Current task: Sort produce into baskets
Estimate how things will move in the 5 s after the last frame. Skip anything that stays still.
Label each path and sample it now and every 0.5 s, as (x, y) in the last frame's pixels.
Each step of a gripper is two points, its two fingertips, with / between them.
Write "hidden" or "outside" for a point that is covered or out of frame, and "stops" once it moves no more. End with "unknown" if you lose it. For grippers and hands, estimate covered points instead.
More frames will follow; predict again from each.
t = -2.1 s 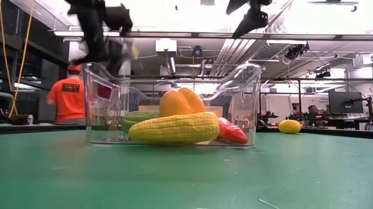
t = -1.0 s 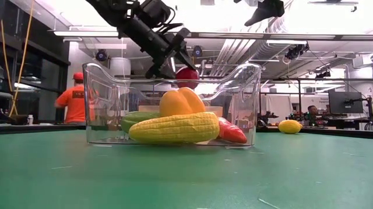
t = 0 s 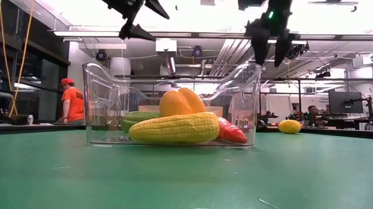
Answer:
yellow lemon: (290, 127) (290, 127) (290, 127) (290, 126) (286, 117) (245, 93) (209, 71) (205, 70) hidden hidden hidden
robot's left gripper: (156, 40)/(169, 21) (154, 39)/(166, 20) (159, 38)/(167, 19) (156, 40)/(165, 21) (160, 22)/(165, 1) (164, 15)/outside outside outside outside outside (18, 55)/(6, 1)
robot's right gripper: (259, 69)/(276, 68) (275, 110)/(292, 105) (279, 127)/(294, 121) (281, 135)/(295, 129) (282, 121)/(287, 120) (237, 75)/(242, 79) (199, 65)/(203, 72) (197, 65)/(202, 73) (192, 56)/(200, 71) (188, 40)/(196, 61) (179, 0)/(184, 27)

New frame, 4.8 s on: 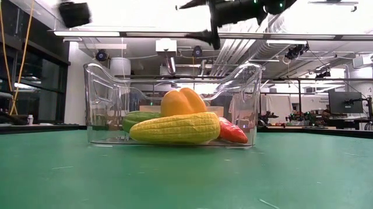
dark green pepper: hidden hidden hidden hidden hidden (114, 9) (126, 25) (137, 69) (136, 115) (135, 124) (135, 124)
orange bell pepper: (182, 109) (182, 109) (182, 109) (182, 109) (182, 109) (182, 109) (185, 109) (190, 109) (195, 110) stops
robot's left gripper: (86, 21)/outside outside outside outside outside (88, 1)/outside (158, 13)/(158, 9) (154, 47)/(153, 43) (147, 44)/(147, 26) (134, 10)/outside (134, 8)/outside
robot's right gripper: (180, 10)/(185, 35) (187, 1)/(194, 26) (199, 11)/(205, 33) (206, 18)/(211, 39) (211, 16)/(216, 37) outside/(228, 13) outside/(234, 6) outside/(237, 5) outside/(249, 5) outside outside

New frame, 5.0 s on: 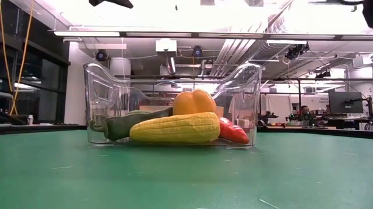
red-orange apple: hidden hidden hidden hidden hidden (370, 38) (265, 19) (210, 41) (194, 57) (188, 56) (180, 67)
robot's left gripper: (134, 8)/outside (133, 8)/outside (133, 8)/outside (134, 10)/outside (134, 10)/outside outside outside outside outside outside outside
robot's right gripper: outside outside outside outside outside outside (244, 1)/(256, 26) (189, 38)/(203, 51) (191, 50)/(200, 60) (185, 51)/(189, 64) (174, 56)/(179, 68)

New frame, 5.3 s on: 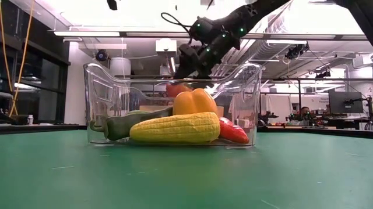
yellow lemon: hidden hidden hidden hidden hidden hidden hidden hidden (161, 20) (195, 61) (193, 75)
robot's left gripper: outside outside outside (49, 61)/(37, 34) outside outside outside (8, 35)/outside (166, 31)/(172, 25) (196, 66)/(204, 61) (190, 84)/(205, 74)
robot's right gripper: (172, 82)/(182, 93) (177, 85)/(187, 96) (180, 75)/(195, 85) (228, 46)/(244, 53) (244, 45)/(258, 53) (250, 64)/(262, 71) (253, 64)/(262, 71) (254, 55)/(264, 61) (255, 28)/(273, 39) (254, 14)/(273, 29) (254, 13)/(273, 27)

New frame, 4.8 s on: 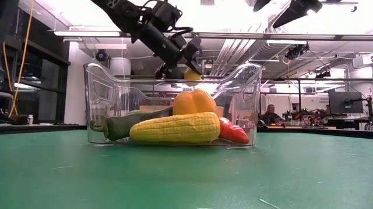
robot's left gripper: (191, 82)/(202, 75) (190, 87)/(207, 73) (212, 67)/(225, 41) (215, 41)/(224, 11) (214, 40)/(222, 10) (184, 20)/outside (169, 23)/outside (179, 26)/outside (172, 40)/(174, 4) (161, 20)/outside (156, 13)/outside
robot's right gripper: (254, 13)/(273, 27) (256, 16)/(275, 30) outside outside outside outside outside outside (353, 120)/(353, 120) (344, 57)/(341, 67) outside/(345, 69)

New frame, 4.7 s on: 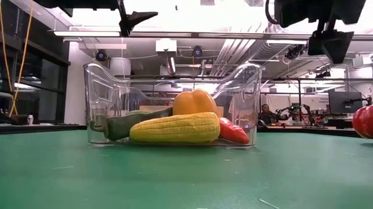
red bell pepper: (367, 122) (367, 122) (369, 122) (371, 122) (372, 122) hidden (224, 42) (211, 30) (204, 25) (201, 23) (197, 20)
robot's left gripper: (159, 13)/outside (156, 16)/outside (156, 18)/outside (156, 20)/outside (156, 21)/outside (156, 19)/outside (156, 17)/outside (156, 17)/outside (156, 18)/outside (157, 11)/outside (157, 9)/outside
robot's right gripper: (351, 27)/(339, 63) (370, 70)/(343, 82) outside/(358, 103) outside outside (324, 86)/(314, 90) (218, 32)/(225, 46) (209, 9)/(212, 34) (193, 6)/(196, 39) (190, 5)/(194, 37) outside/(192, 33)

